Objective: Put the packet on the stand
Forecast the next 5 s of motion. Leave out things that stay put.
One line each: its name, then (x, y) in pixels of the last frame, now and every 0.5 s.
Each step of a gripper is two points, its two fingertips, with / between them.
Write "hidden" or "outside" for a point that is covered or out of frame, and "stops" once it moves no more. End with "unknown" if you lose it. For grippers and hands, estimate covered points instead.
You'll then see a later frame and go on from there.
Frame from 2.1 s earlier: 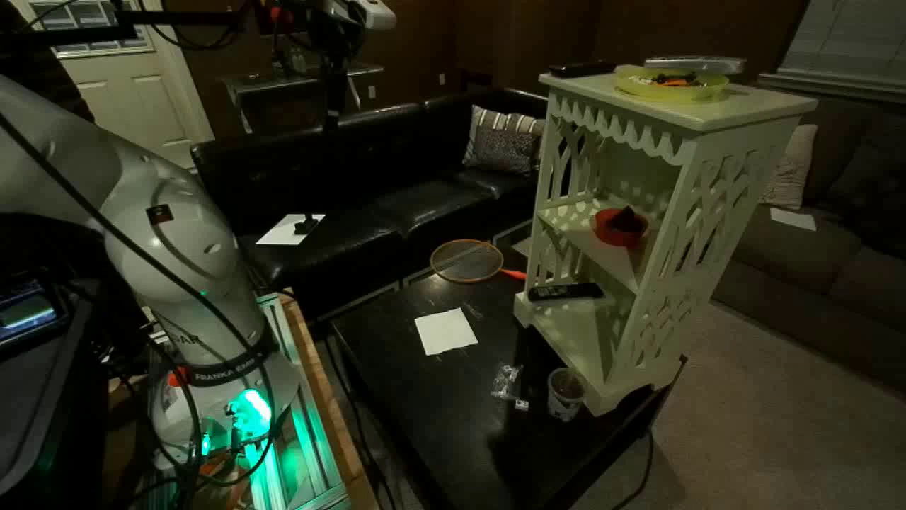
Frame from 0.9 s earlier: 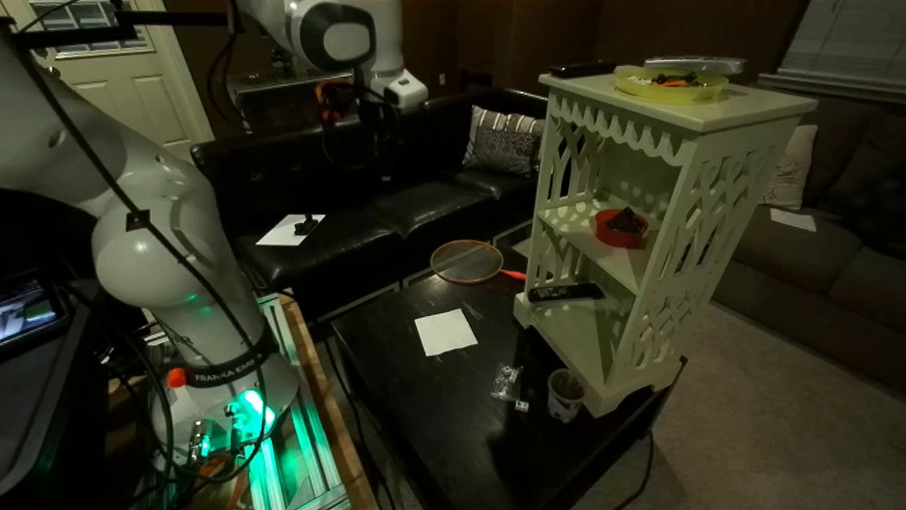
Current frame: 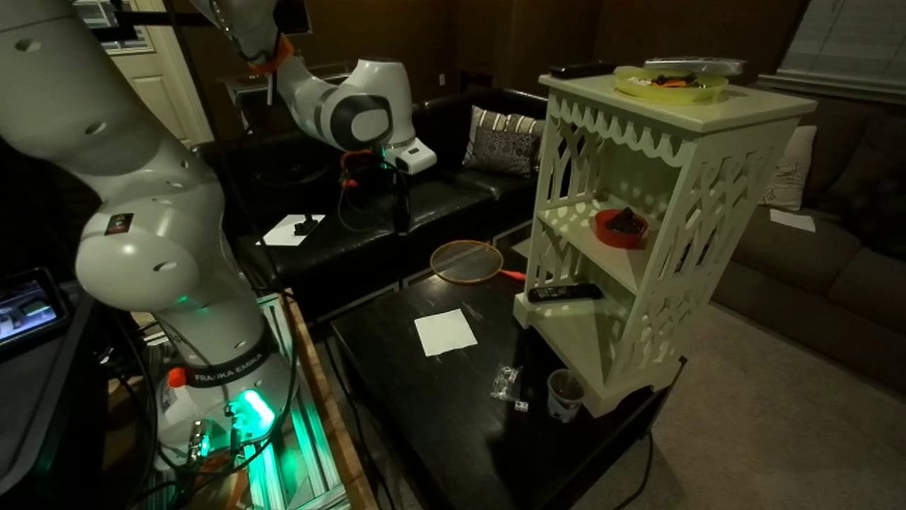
gripper: (407, 240)/(409, 219) (419, 249)/(420, 229) (459, 275)/(464, 257) (459, 292)/(464, 276) (468, 290)/(471, 272) (509, 298)/(500, 274) (532, 308)/(517, 288) (539, 309)/(524, 289) (538, 311)/(525, 288) (542, 314)/(532, 289) (549, 298)/(538, 274)

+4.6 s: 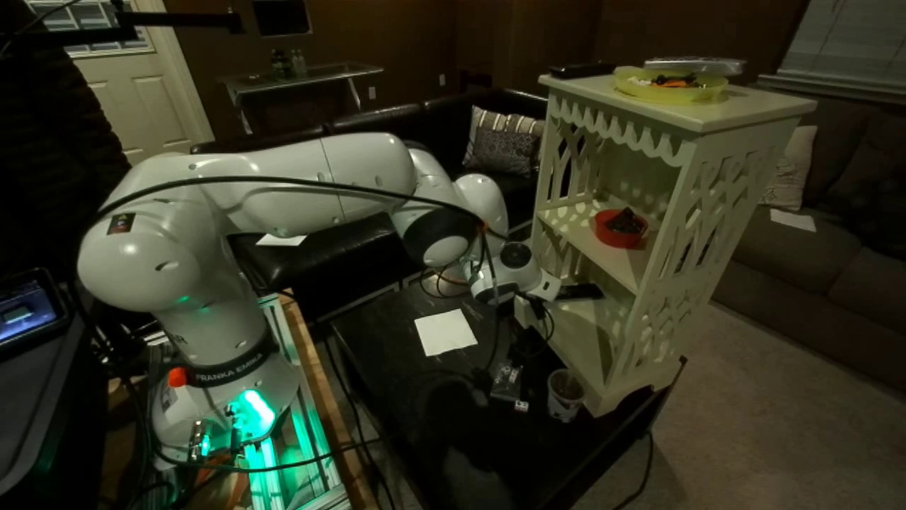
gripper: (542, 312)/(532, 287) (550, 297)/(537, 273) (552, 294)/(534, 275) (554, 295)/(534, 280) (550, 307)/(530, 293) (545, 313)/(527, 298) (547, 324)/(529, 308) (527, 346)/(509, 331) (518, 366)/(498, 349) (520, 369)/(501, 350) (524, 382)/(505, 362)

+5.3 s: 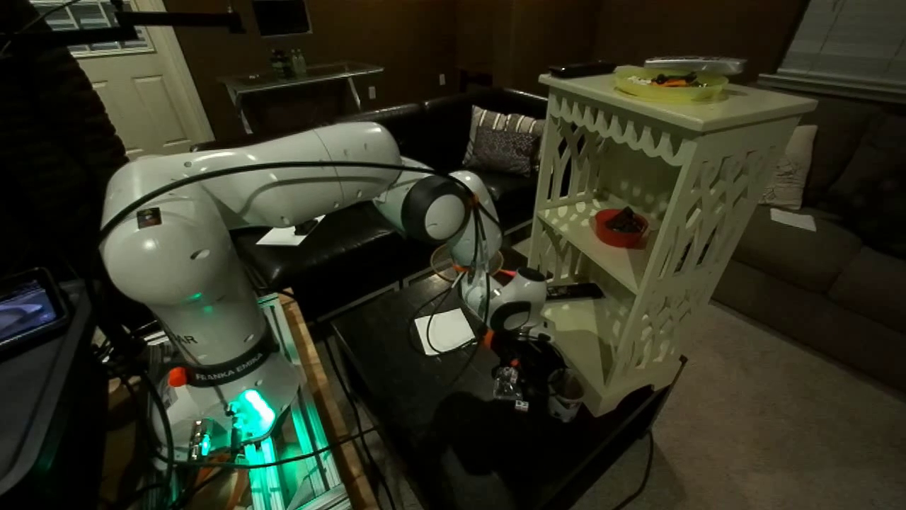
clear plastic packet: (505, 381) (508, 378) (505, 361) (503, 330) (505, 308) (510, 293) (536, 255) (579, 192) (618, 121) (624, 67) (619, 45)
gripper: (522, 384)/(505, 367) (518, 376)/(511, 369) (517, 364)/(510, 356) (511, 328)/(504, 320) (521, 297)/(513, 289) (517, 303)/(509, 294) (549, 256)/(539, 247) (597, 175)/(582, 168) (649, 109)/(629, 104) (643, 45)/(627, 38) outside

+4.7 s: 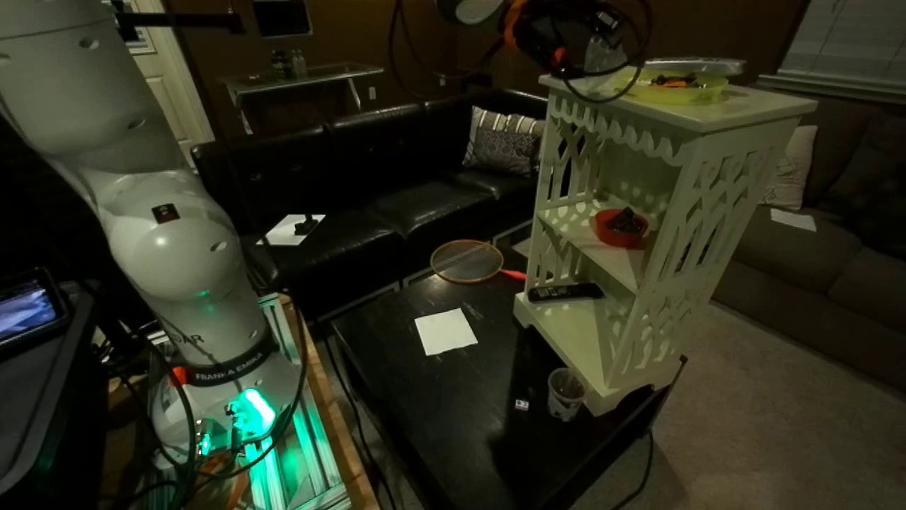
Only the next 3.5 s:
clear plastic packet: (606, 55) (631, 36) (657, 27) (688, 75) stops
gripper: (620, 38)/(607, 30) outside (668, 1)/outside (697, 75)/(673, 70) (704, 61)/(664, 54) outside (715, 31)/(656, 38) (659, 148)/(597, 147)

